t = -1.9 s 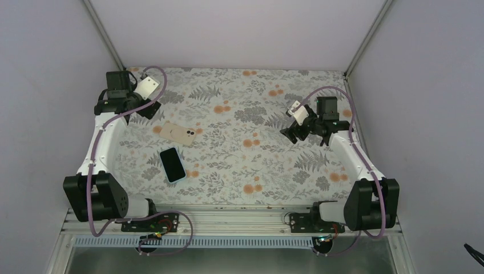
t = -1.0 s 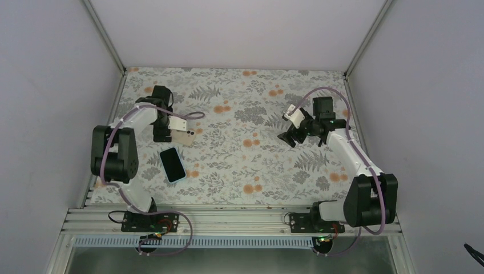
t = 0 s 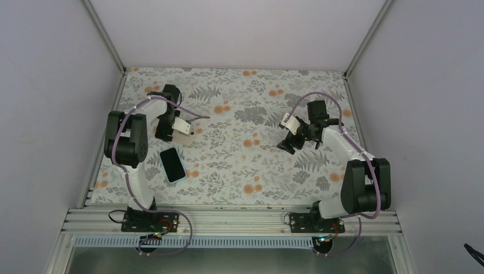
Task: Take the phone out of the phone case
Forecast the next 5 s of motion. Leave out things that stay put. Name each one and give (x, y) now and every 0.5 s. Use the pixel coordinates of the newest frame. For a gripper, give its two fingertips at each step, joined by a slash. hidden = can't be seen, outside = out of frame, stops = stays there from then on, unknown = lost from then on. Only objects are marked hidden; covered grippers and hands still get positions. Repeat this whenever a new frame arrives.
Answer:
phone in beige case: (178, 134) (178, 134) (179, 133) (179, 133) (179, 133) (180, 133) (180, 133) (182, 133) (186, 133) (202, 134) (206, 134)
robot's left gripper: (172, 122)/(166, 141) (172, 125)/(167, 138) (190, 112)/(187, 125) (178, 121)/(173, 142) (179, 117)/(175, 137) (180, 120)/(176, 140) (180, 123)/(176, 142) (180, 126)/(177, 141) (188, 120)/(185, 135) (211, 123)/(207, 137) (204, 117)/(198, 137)
robot's right gripper: (278, 146)/(287, 129) (277, 146)/(287, 129) (277, 141)/(286, 119) (273, 149)/(279, 125) (272, 152)/(277, 128) (271, 153)/(275, 130) (271, 153)/(275, 130) (271, 153)/(275, 131) (270, 152)/(275, 128) (255, 165)/(254, 138) (251, 168)/(249, 142)

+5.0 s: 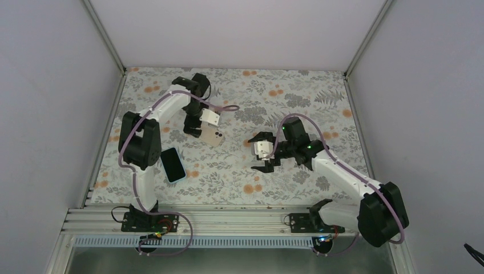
phone in beige case: (206, 134) (206, 134) (206, 134) (209, 132) (217, 125) (227, 110) (233, 104) (237, 100) (240, 99) (246, 97) (249, 100)
robot's left gripper: (204, 117)/(197, 137) (208, 124)/(201, 141) (208, 126)/(202, 141) (210, 127)/(205, 142) (219, 111)/(215, 129) (226, 102)/(225, 119) (232, 95)/(232, 112) (234, 91)/(235, 109) (238, 91)/(239, 109) (243, 88)/(243, 106) (235, 84)/(235, 105)
robot's right gripper: (251, 167)/(249, 142) (253, 171)/(250, 145) (253, 172)/(250, 146) (255, 165)/(255, 140) (260, 148)/(265, 126) (256, 130)/(262, 114) (259, 115)/(264, 104) (257, 110)/(260, 101) (255, 106)/(258, 99) (253, 104)/(254, 101) (255, 104)/(256, 102)

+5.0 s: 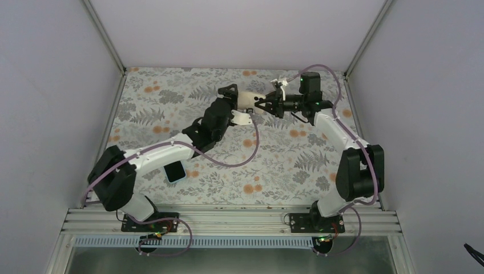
phone in beige case: (249, 101) (250, 99) (250, 112) (249, 117) (245, 114) (241, 111) (237, 108) (238, 107) (238, 107) (235, 96) (225, 100)
robot's left gripper: (234, 84)/(234, 105) (199, 53)/(205, 83) (215, 90)/(222, 110) (220, 97)/(229, 106) (223, 96)/(228, 99) (227, 100)/(228, 101) (229, 104)/(230, 105) (230, 104)/(230, 105) (231, 105)/(231, 105) (228, 97)/(228, 98) (218, 95)/(218, 98)
robot's right gripper: (256, 103)/(256, 102) (264, 100)/(265, 98) (261, 117)/(261, 115) (258, 125)/(258, 124) (254, 123)/(254, 122) (248, 118)/(248, 118) (245, 117)/(245, 117) (246, 115)/(245, 115) (247, 112)/(245, 110) (256, 104)/(258, 86) (265, 124)/(265, 97)

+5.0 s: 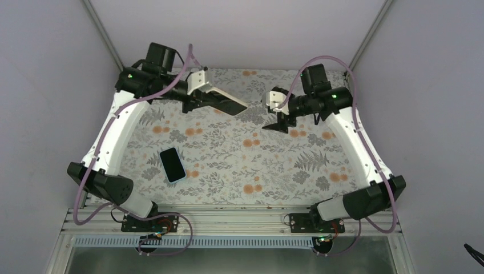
phone in beige case: (225, 101) (231, 110) (231, 115) (229, 114) (227, 118) (230, 137) (228, 131) (227, 125) (229, 122) stops
robot's left gripper: (219, 98)/(219, 101) (225, 108)/(225, 110) (226, 112)/(225, 115) (225, 112)/(225, 115) (223, 111)/(222, 114) (224, 135)/(223, 138) (223, 130)/(222, 133) (221, 121)/(221, 124) (222, 118)/(221, 121) stops
robot's right gripper: (263, 128)/(263, 102) (253, 129)/(251, 109) (250, 127)/(249, 108) (249, 125)/(248, 107) (246, 121)/(246, 105) (255, 82)/(262, 69) (258, 120)/(261, 102) (256, 130)/(256, 111) (253, 131)/(252, 113) (252, 130)/(251, 112) (251, 128)/(250, 110)

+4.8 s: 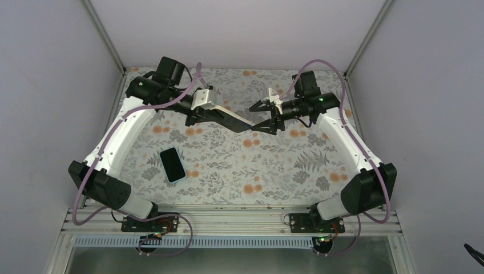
phone in beige case: (231, 119) (230, 119) (227, 118) (222, 109) (221, 105) (218, 104) (216, 107) (214, 108) (214, 104) (223, 95) (235, 78)
robot's left gripper: (223, 116)/(223, 119) (222, 116)/(222, 119) (221, 117)/(221, 120) (216, 109)/(216, 112) (215, 105)/(215, 108) (212, 103)/(212, 106) (214, 104)/(213, 107) (213, 105)/(213, 108) (214, 100)/(213, 102) (210, 94)/(206, 126) (195, 80)/(205, 113)
robot's right gripper: (251, 128)/(250, 110) (251, 127)/(250, 109) (250, 125)/(249, 109) (246, 112)/(248, 96) (244, 105)/(249, 90) (239, 105)/(242, 89) (223, 113)/(226, 96) (220, 115)/(220, 103) (221, 109)/(221, 108) (225, 108)/(225, 106) (241, 86)/(242, 85)

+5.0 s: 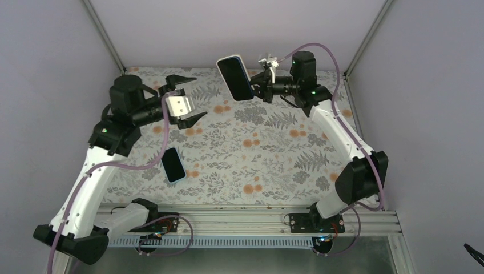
phone in beige case: (235, 77) (236, 67) (237, 64) (239, 61) (240, 61) (242, 61) (242, 62) (242, 61) (243, 60) stops
robot's left gripper: (196, 79)/(206, 112) (226, 76)/(236, 106) (238, 67)/(251, 93) (237, 67)/(252, 90) (241, 74)/(256, 93) (239, 84)/(250, 93) (248, 90)/(253, 98) (248, 83)/(254, 89) (244, 76)/(251, 83) (246, 74)/(252, 78) (248, 75)/(252, 78)
robot's right gripper: (241, 86)/(241, 85) (240, 73)/(241, 73) (241, 74)/(242, 74) (243, 71)/(243, 71) stops

